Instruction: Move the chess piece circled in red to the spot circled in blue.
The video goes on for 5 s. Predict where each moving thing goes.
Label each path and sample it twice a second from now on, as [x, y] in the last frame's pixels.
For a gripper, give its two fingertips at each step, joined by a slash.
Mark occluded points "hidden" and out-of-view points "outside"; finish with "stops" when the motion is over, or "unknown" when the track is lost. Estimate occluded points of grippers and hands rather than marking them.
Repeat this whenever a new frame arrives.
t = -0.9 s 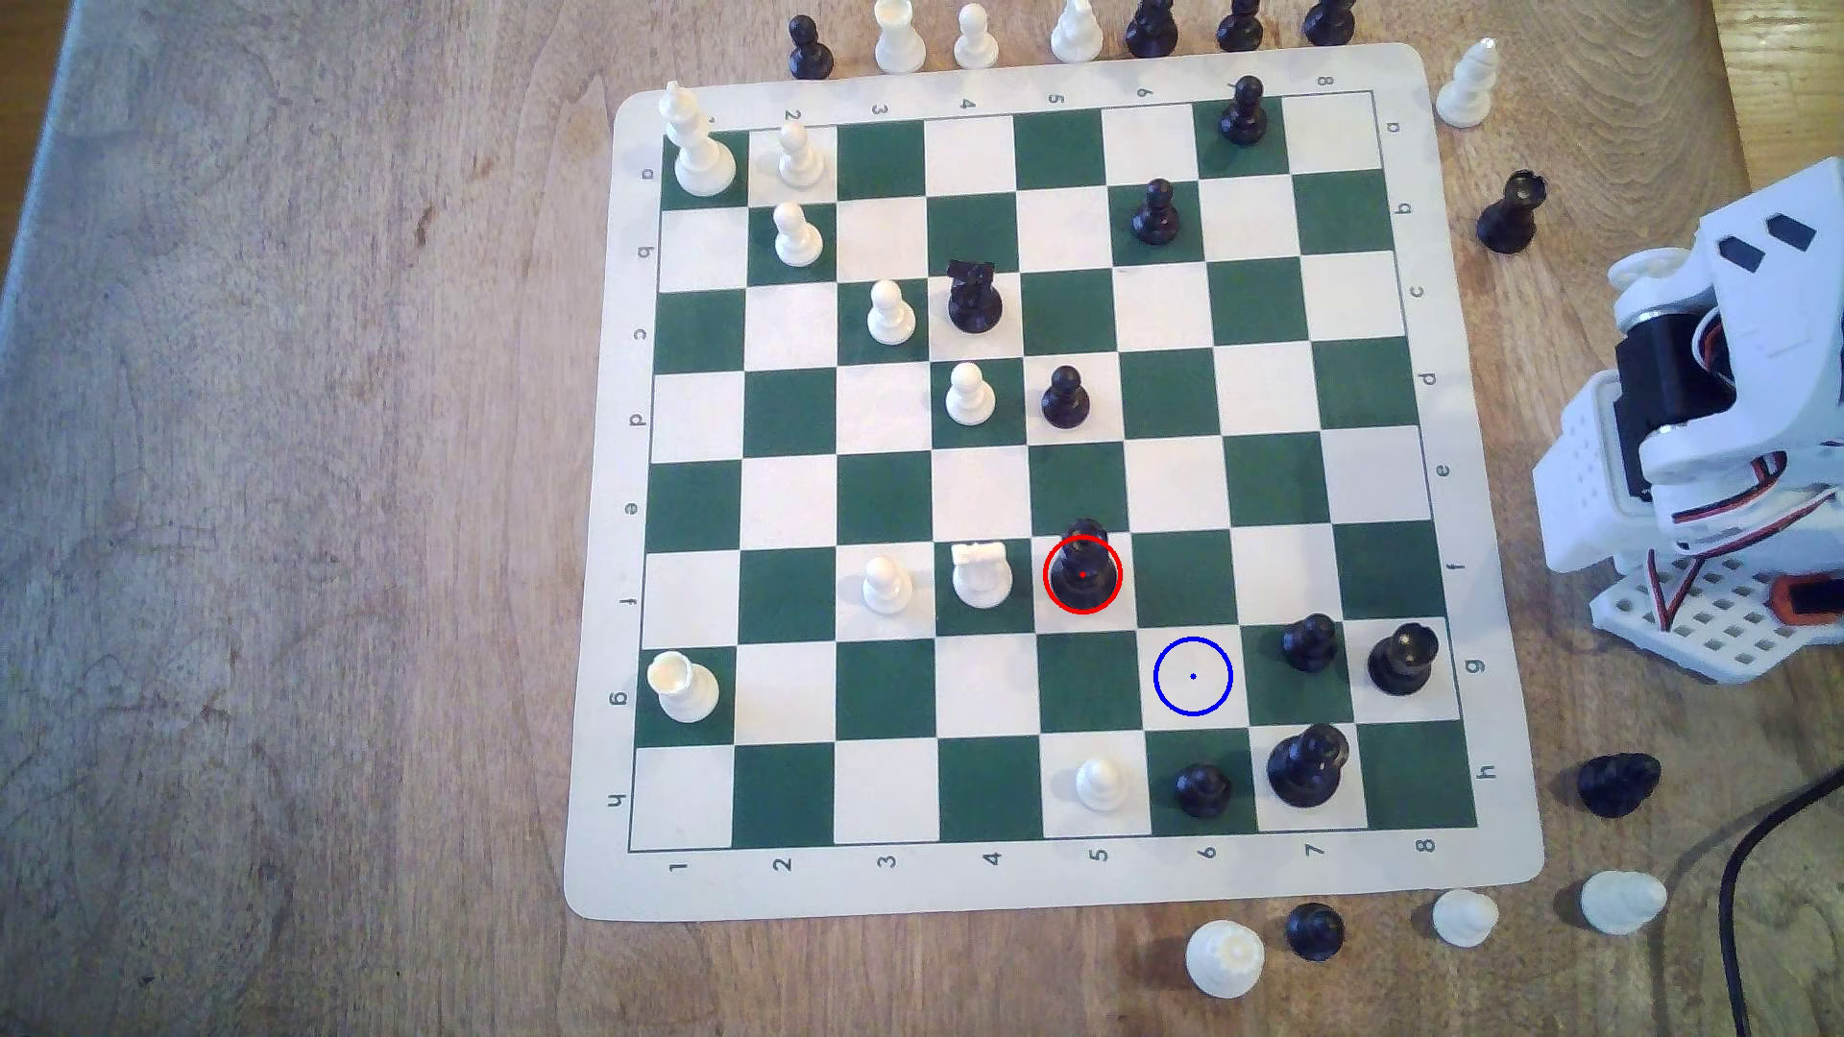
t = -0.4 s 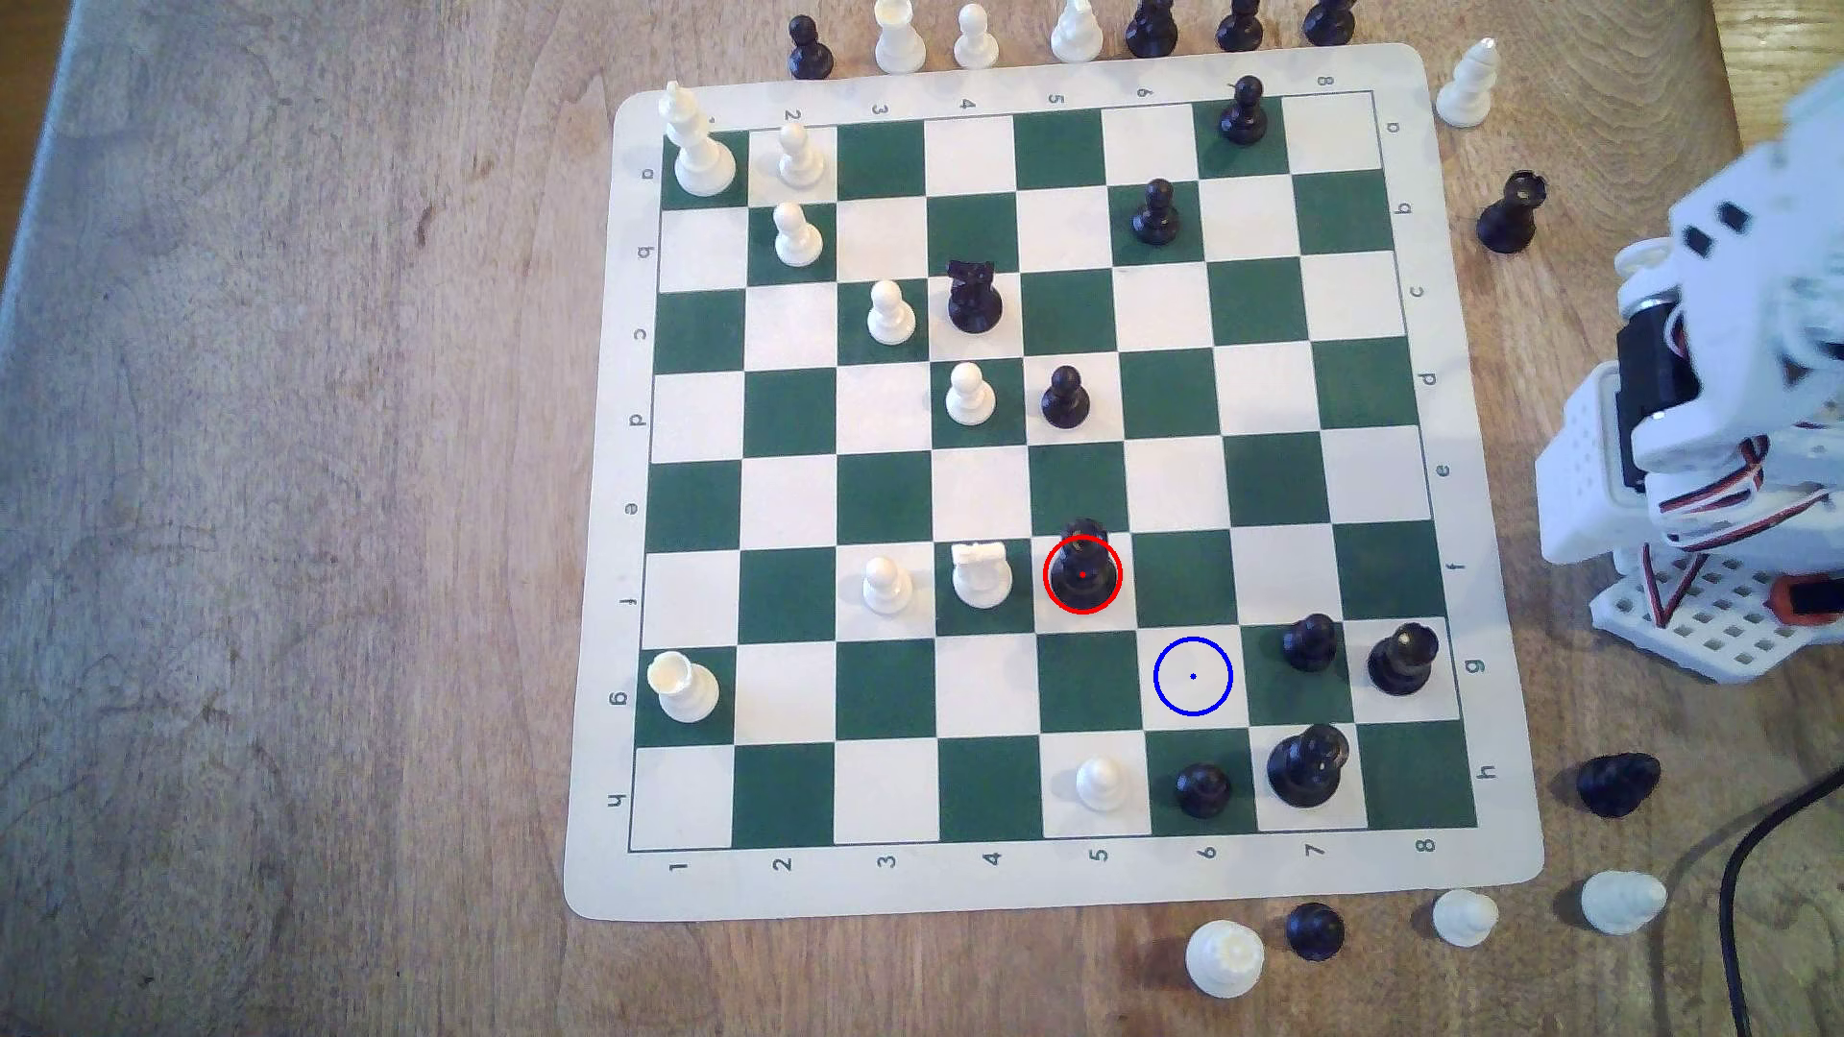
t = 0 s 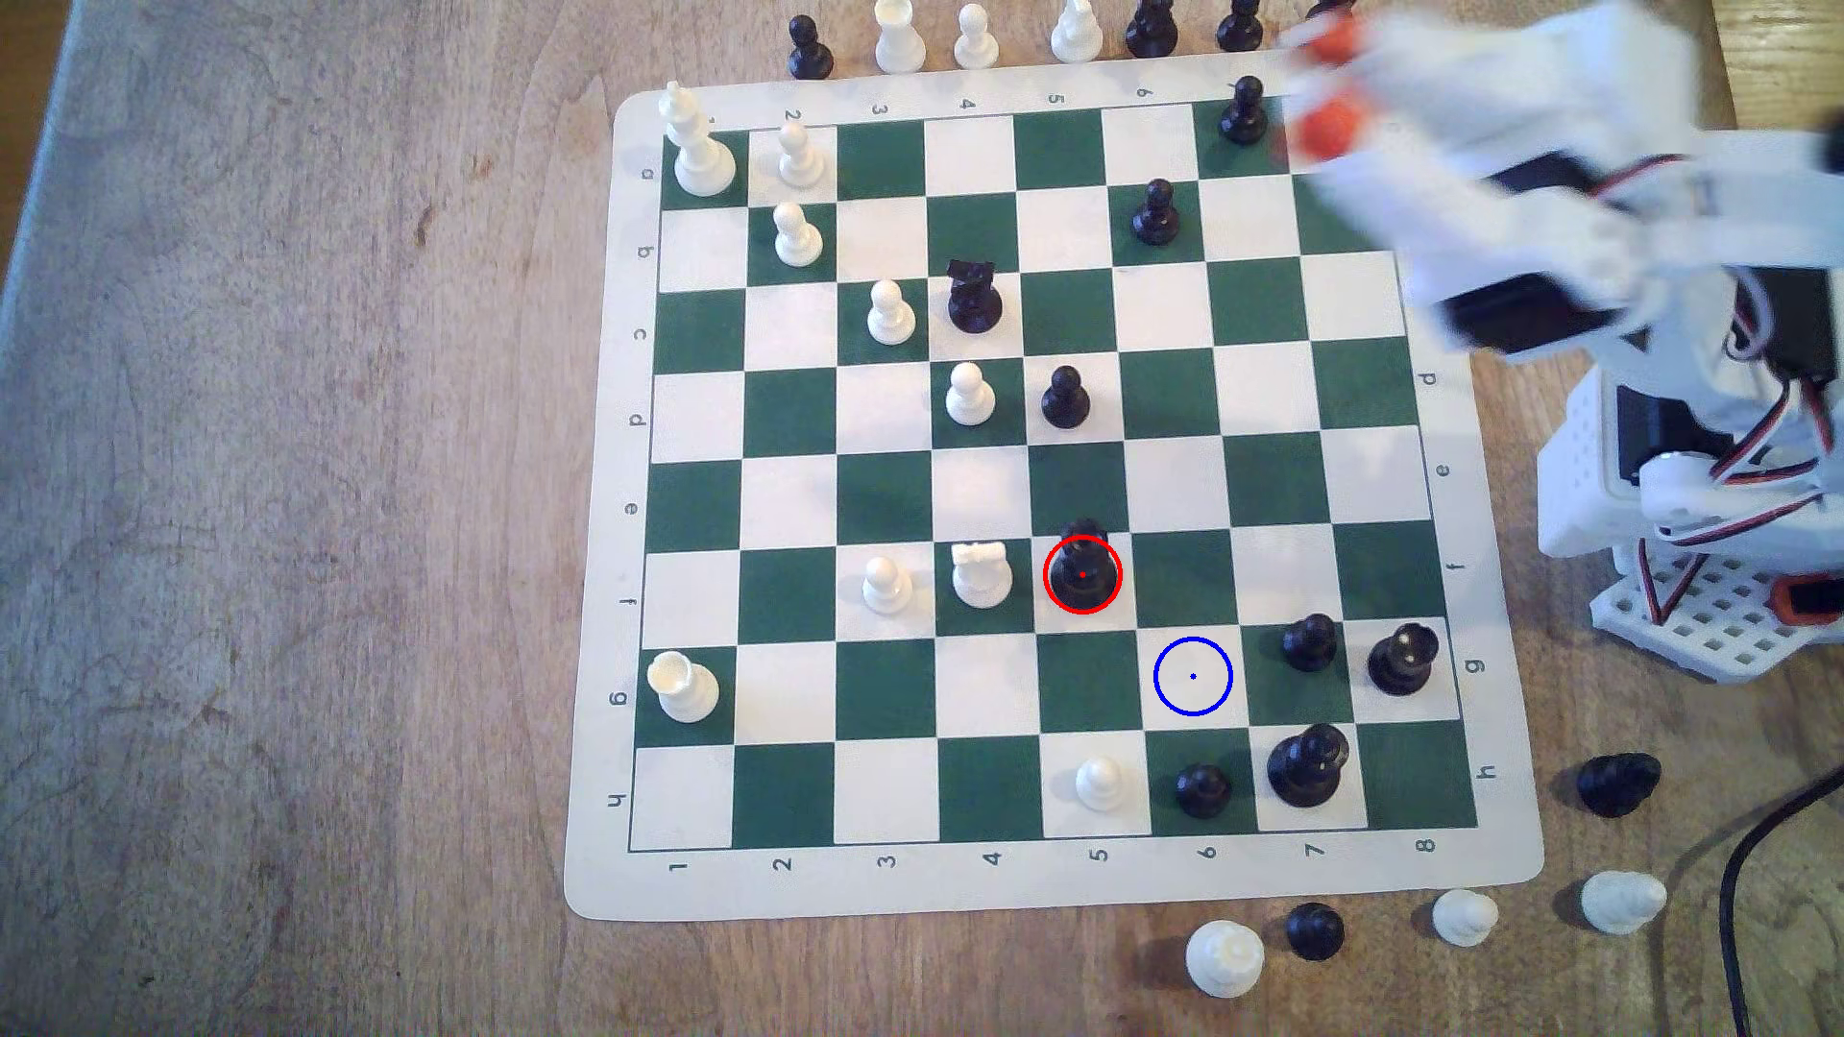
black chess piece: [1083, 565] [1083, 565] [1083, 565] [1083, 565] [1083, 565] [1083, 565] [1083, 565] [1083, 565] [1095, 566] [1157, 610] [1211, 672]
gripper: [1255, 88]/[1243, 94] [1204, 377]/[1211, 381] [1236, 498]/[1251, 500] [1150, 495]/[1192, 505] [1127, 530]/[1187, 537] [1101, 558]/[1159, 563] [1075, 563]/[1125, 567] [1059, 550]/[1094, 553] [1064, 546]/[1091, 549] [1149, 616]/[1178, 613] [1201, 691]/[1228, 684]

